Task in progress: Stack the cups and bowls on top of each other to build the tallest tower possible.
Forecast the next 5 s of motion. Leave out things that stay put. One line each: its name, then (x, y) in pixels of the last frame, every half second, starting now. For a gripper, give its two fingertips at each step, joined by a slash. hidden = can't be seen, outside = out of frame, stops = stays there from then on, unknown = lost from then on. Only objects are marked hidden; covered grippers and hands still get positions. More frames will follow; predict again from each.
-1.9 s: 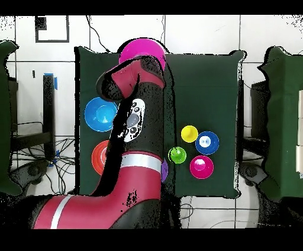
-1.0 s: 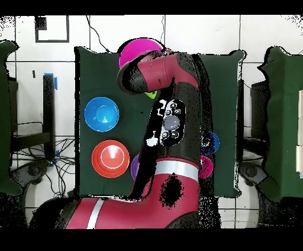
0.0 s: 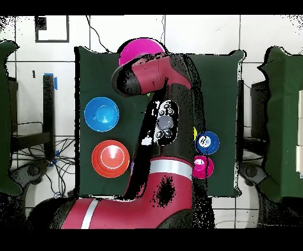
small red bowl: hidden hidden hidden hidden hidden hidden hidden hidden (158, 92) hidden (159, 98)
gripper: (156, 55)/(156, 55) (151, 56)/(151, 56) (149, 58)/(149, 58) (149, 65)/(149, 65) (148, 72)/(148, 72) (148, 77)/(148, 77) (149, 79)/(149, 79) (150, 83)/(150, 83) (152, 91)/(152, 91) (152, 97)/(152, 97) (153, 98)/(153, 98)

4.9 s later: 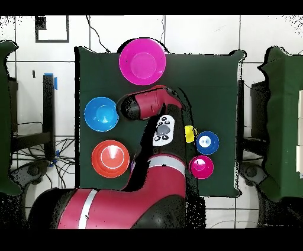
gripper: (152, 98)/(152, 98) (154, 100)/(154, 100) (157, 105)/(157, 105) (162, 106)/(162, 106) (167, 111)/(167, 111) (168, 114)/(168, 114) (166, 115)/(166, 115) (160, 117)/(160, 117) (157, 118)/(157, 118) (159, 122)/(159, 122) (161, 122)/(161, 122)

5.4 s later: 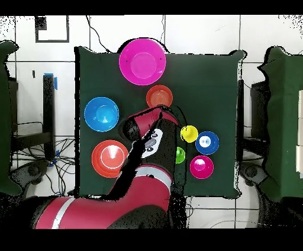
gripper: (162, 120)/(162, 120) (162, 113)/(162, 113) (162, 111)/(162, 111) (162, 113)/(162, 113) (162, 114)/(162, 114) (162, 117)/(162, 117) (164, 118)/(164, 118) (164, 112)/(164, 112) (165, 105)/(165, 105) (164, 101)/(164, 101) (164, 99)/(164, 99)

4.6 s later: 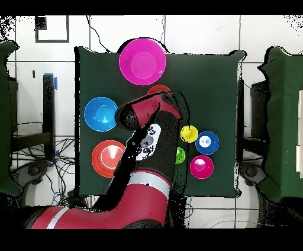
small red bowl: (159, 98) (159, 98) (159, 98) (159, 98) (159, 98) (159, 98) (160, 98) (164, 100) (169, 102) (171, 109) (182, 114)
small green bowl: hidden hidden hidden hidden hidden hidden hidden hidden (169, 99) (172, 102) (182, 105)
gripper: (164, 100)/(164, 100) (164, 100)/(164, 100) (164, 102)/(164, 102) (165, 102)/(165, 102) (165, 101)/(165, 101) (166, 101)/(166, 101) (167, 102)/(167, 102) (168, 108)/(168, 108) (168, 112)/(168, 112) (167, 112)/(167, 112) (170, 105)/(170, 105)

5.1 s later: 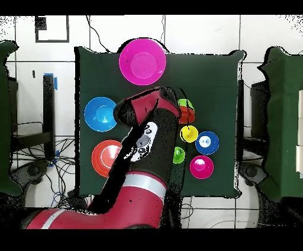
small red bowl: (183, 115) (196, 114) hidden hidden (183, 115) hidden (187, 115) (189, 115) (188, 115) (185, 115) (183, 115)
small green bowl: (183, 106) (193, 105) hidden hidden hidden hidden (187, 106) (188, 106) (188, 106) (185, 106) (184, 106)
gripper: (170, 104)/(170, 104) (173, 92)/(173, 92) (186, 86)/(186, 86) (201, 89)/(201, 89) (198, 100)/(198, 100) (181, 105)/(181, 105) (168, 104)/(168, 104) (167, 107)/(167, 107) (172, 119)/(172, 119) (173, 123)/(173, 123) (173, 126)/(173, 126)

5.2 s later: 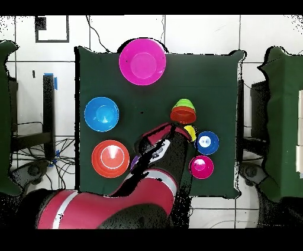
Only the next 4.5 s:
yellow cup: (189, 134) (192, 133) (199, 127) (203, 124) stops
gripper: (174, 130)/(174, 130) (178, 136)/(178, 136) (187, 132)/(187, 132) (190, 125)/(190, 125) (192, 117)/(192, 117) (192, 113)/(192, 113) (187, 113)/(187, 113) (181, 110)/(181, 110) (176, 107)/(176, 107) (174, 104)/(174, 104)

